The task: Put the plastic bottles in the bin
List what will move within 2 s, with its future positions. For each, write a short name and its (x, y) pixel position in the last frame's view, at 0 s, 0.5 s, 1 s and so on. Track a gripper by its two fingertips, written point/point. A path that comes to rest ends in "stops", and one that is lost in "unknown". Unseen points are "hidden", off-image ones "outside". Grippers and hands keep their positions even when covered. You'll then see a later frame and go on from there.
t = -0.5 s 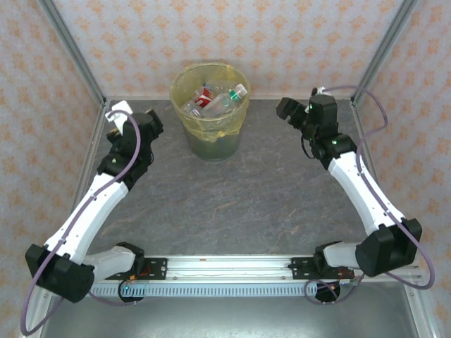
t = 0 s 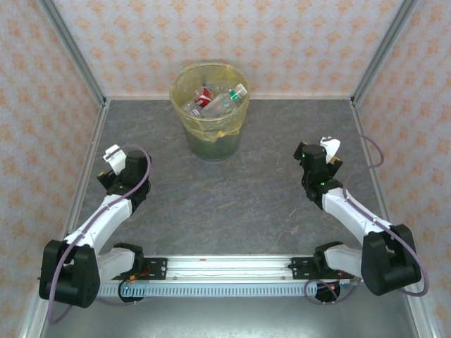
robot's left gripper: (104, 173)/(127, 157) (109, 174)/(132, 161) (118, 160)/(142, 150) (121, 162)/(146, 153) (121, 160)/(146, 152)

